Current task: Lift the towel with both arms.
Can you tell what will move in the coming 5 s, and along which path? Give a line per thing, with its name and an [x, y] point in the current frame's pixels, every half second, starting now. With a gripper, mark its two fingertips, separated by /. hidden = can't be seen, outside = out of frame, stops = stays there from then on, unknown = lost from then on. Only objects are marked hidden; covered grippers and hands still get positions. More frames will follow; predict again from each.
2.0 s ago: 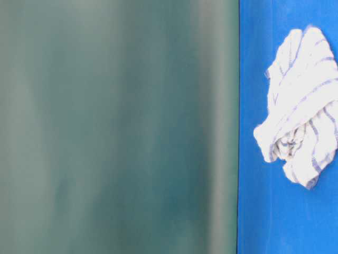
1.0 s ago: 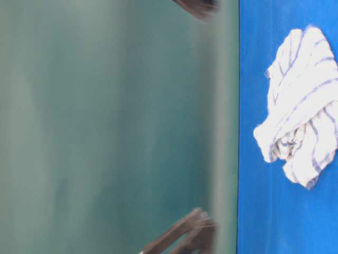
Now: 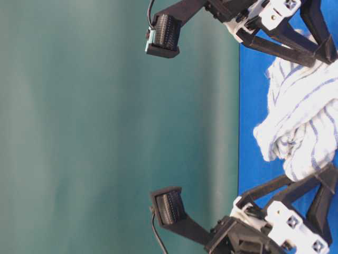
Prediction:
white towel with blue stripes: [301, 108] [298, 107] [251, 112] [199, 110] [168, 114] [137, 118] [247, 115] [301, 114] stops
left gripper: [309, 171]/[333, 167] [308, 171]/[314, 171] [211, 174]/[216, 176] [149, 172]/[154, 173] outside outside [16, 184]/[18, 186] [105, 180]/[109, 183] [198, 176]/[207, 180] [255, 173]/[273, 179] [311, 171]/[337, 178]
right gripper: [312, 63]/[332, 60] [315, 62]/[321, 59] [216, 74]/[220, 71] [140, 78]/[145, 76] outside outside [15, 68]/[18, 66] [103, 62]/[108, 60] [200, 54]/[206, 51] [266, 47]/[273, 42] [330, 40]/[337, 33]

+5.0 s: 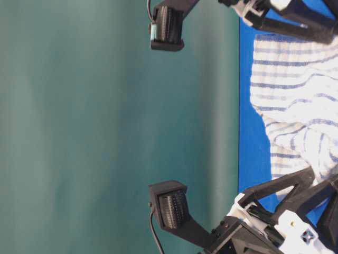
white towel with blue stripes: [301, 114] [302, 112] [259, 115] [156, 126] [93, 129] [54, 127] [131, 140] [276, 136] [303, 135] stops
left gripper: [312, 170]/[337, 177] [300, 185]/[313, 190] [235, 195]/[240, 198] [93, 196]/[96, 202] outside outside outside [12, 204]/[17, 207] [144, 216]/[156, 229] [253, 223]/[280, 237] [291, 215]/[322, 227]
right gripper: [330, 40]/[337, 33] [314, 45]/[320, 40] [240, 47]/[245, 43] [83, 45]/[87, 42] outside outside outside outside [164, 59]/[171, 55] [246, 73]/[263, 70] [293, 81]/[316, 79]

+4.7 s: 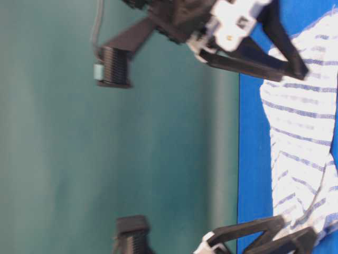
white towel with blue stripes: [303, 135] [303, 135] [302, 134] [289, 133] [212, 144] [68, 135] [143, 131] [221, 128] [299, 124] stops
left gripper: [283, 220]/[314, 232] [297, 212]/[327, 224] [310, 211]/[334, 221] [282, 231]/[289, 236] [134, 224]/[138, 228] [3, 212]/[5, 217] outside outside outside outside [217, 210]/[235, 225]
right gripper: [280, 79]/[305, 76] [301, 82]/[323, 81] [317, 84]/[336, 84] [288, 86]/[295, 84] [137, 86]/[141, 83] [2, 82]/[2, 79] outside outside outside outside [200, 57]/[215, 53]

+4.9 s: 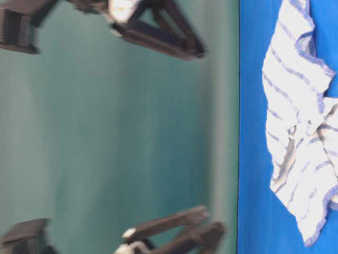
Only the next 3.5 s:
white towel with blue stripes: [301, 124] [301, 124] [301, 124] [300, 124] [222, 131] [138, 136] [70, 141] [75, 145]
left gripper: [206, 212]/[223, 228] [266, 200]/[284, 216] [318, 192]/[336, 207] [316, 205]/[323, 209] [178, 207]/[184, 211] outside outside outside
right gripper: [190, 58]/[204, 53] [242, 54]/[266, 51] [289, 51]/[319, 50] [296, 53]/[303, 52] [161, 57]/[168, 53] outside outside outside

